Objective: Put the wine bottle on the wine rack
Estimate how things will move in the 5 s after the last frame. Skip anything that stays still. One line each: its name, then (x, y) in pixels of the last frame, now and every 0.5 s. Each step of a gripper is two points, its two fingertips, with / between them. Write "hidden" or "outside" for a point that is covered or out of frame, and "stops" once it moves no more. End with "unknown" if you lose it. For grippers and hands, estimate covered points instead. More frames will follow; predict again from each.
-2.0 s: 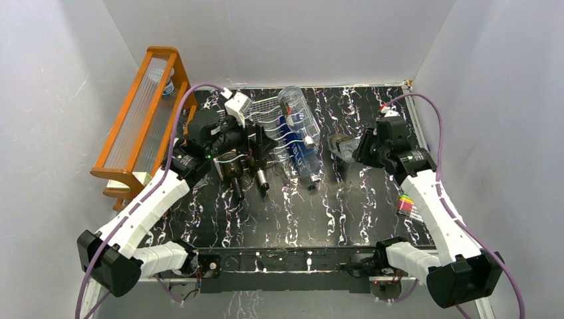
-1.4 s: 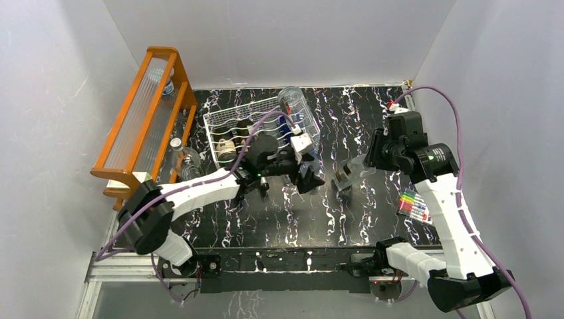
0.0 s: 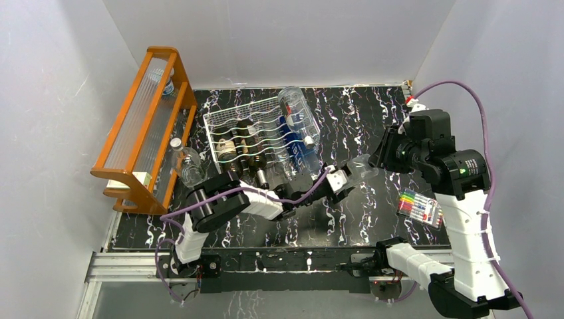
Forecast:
clear bottle with gold label: (362, 167) (363, 182) (357, 182) (346, 173) (342, 164) (339, 159) (338, 156) (336, 153) (325, 148) (296, 136) (281, 129)
robot's left gripper: (346, 169)/(355, 186) (341, 169)/(345, 187) (338, 156)/(337, 174) (325, 143)/(323, 160) (321, 137)/(319, 154) (322, 135)/(320, 152) (311, 123)/(315, 152) (285, 118)/(300, 146) (240, 105)/(271, 123) (235, 103)/(266, 118) (219, 107)/(249, 112)
robot's right gripper: (371, 159)/(381, 161) (365, 148)/(388, 151) (347, 157)/(371, 156) (337, 167)/(359, 164) (331, 169)/(352, 165) (327, 168)/(345, 164) (327, 163)/(345, 159) (329, 162)/(348, 159) (318, 146)/(336, 145) (278, 146)/(296, 142) (271, 133)/(291, 131)

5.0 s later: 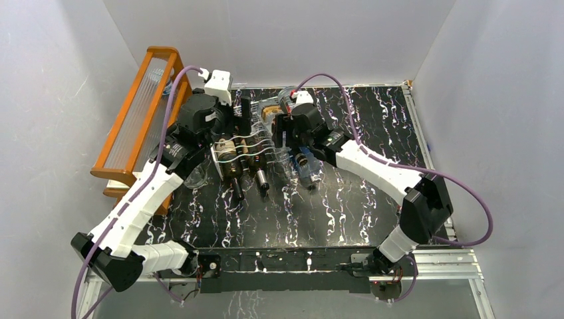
clear bottle with gold label: (281, 130) (277, 126) (275, 127) (275, 127) (274, 129) (274, 130) (274, 130) (278, 128) (288, 126) (293, 124) (293, 124)
white wire wine rack: (261, 132) (261, 132) (261, 132) (261, 132) (261, 132) (261, 132) (261, 132) (266, 130) (274, 128) (279, 126) (279, 126)
dark wine bottle with cream label: (229, 161) (229, 161) (229, 161) (229, 161) (229, 161) (229, 161) (229, 161) (233, 158) (241, 155) (246, 152) (246, 152)
dark wine bottle with silver neck: (253, 152) (253, 152) (253, 152) (253, 152) (253, 152) (253, 152) (253, 152) (257, 150) (265, 147) (270, 145) (270, 145)
blue square bottle: (300, 152) (300, 152) (300, 152) (300, 152) (300, 152) (300, 152) (300, 152) (305, 151) (313, 149) (317, 148) (317, 148)
clear bottle with red label: (297, 114) (297, 114) (297, 114) (297, 114) (297, 114) (297, 114) (297, 114) (302, 112) (311, 110) (316, 109) (316, 109)
robot's left gripper: (221, 107)/(252, 113) (219, 108)/(249, 112) (221, 111)/(251, 115) (220, 113)/(250, 117) (212, 116)/(240, 117) (202, 140)/(212, 138) (211, 143)/(212, 142) (220, 136)/(221, 136) (228, 132)/(239, 128) (200, 97)/(219, 93) (171, 73)/(196, 67)
robot's right gripper: (274, 137)/(293, 135) (271, 134)/(290, 131) (270, 136)/(289, 133) (269, 135)/(288, 133) (266, 120)/(290, 118) (274, 123)/(296, 121) (279, 133)/(299, 131) (278, 138)/(298, 136) (279, 141)/(299, 140) (262, 152)/(282, 147) (205, 158)/(225, 146)

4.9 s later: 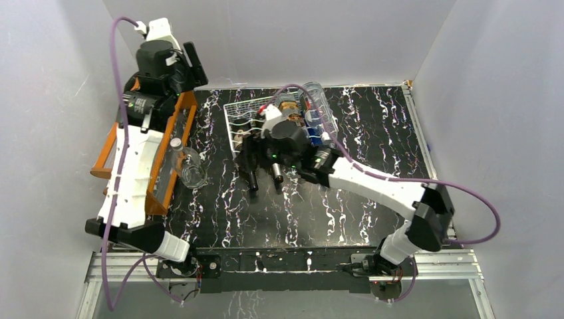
wide clear bottle with silver cap: (188, 165) (188, 165) (188, 165) (191, 167) (200, 175) (216, 189) (222, 197) (221, 198) (221, 198) (222, 197) (227, 197)
robot's right gripper: (236, 159)/(256, 150) (188, 154)/(208, 141) (174, 156)/(190, 144) (176, 150)/(183, 144) (192, 161)/(199, 153) (210, 177)/(217, 169) (207, 178)/(214, 170) (211, 192)/(221, 178) (210, 191)/(224, 173) (206, 185)/(216, 173) (209, 184)/(216, 176)

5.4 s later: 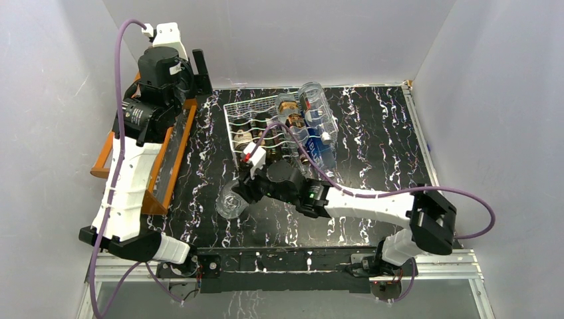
wide clear bottle with silver cap: (235, 197) (246, 202) (251, 206) (254, 208) (255, 208) (254, 208) (253, 209) (253, 209) (260, 209) (264, 198) (266, 181)
robot's left gripper: (175, 79)/(204, 75) (193, 101)/(220, 98) (204, 139)/(227, 136) (210, 170)/(232, 166) (223, 187)/(243, 182) (230, 195)/(244, 191) (233, 196)/(244, 192) (234, 193)/(244, 190) (221, 184)/(242, 176) (203, 168)/(226, 159) (186, 152)/(211, 141)
robot's right gripper: (233, 188)/(240, 179) (258, 201)/(265, 193) (277, 220)/(283, 212) (283, 227)/(288, 219) (283, 231)/(288, 223) (283, 230)/(290, 219) (278, 226)/(284, 215) (277, 226)/(281, 219) (286, 227)/(290, 219) (288, 225)/(293, 217) (282, 199)/(289, 192)

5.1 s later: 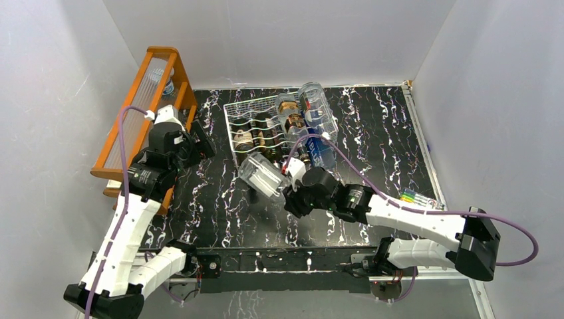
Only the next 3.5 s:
wide clear bottle with silver cap: (266, 178) (263, 134) (257, 121) (261, 120) (265, 121) stops
robot's left gripper: (187, 153)/(212, 143) (188, 154)/(215, 145) (194, 156)/(221, 150) (195, 156)/(222, 150) (197, 158)/(224, 152) (199, 158)/(226, 153) (199, 153)/(226, 149) (173, 122)/(205, 120)
robot's right gripper: (285, 206)/(291, 198) (267, 157)/(276, 154) (260, 149)/(269, 147) (263, 146)/(273, 144) (264, 143)/(274, 142) (256, 138)/(278, 136) (267, 123)/(293, 121) (350, 119)/(382, 121)

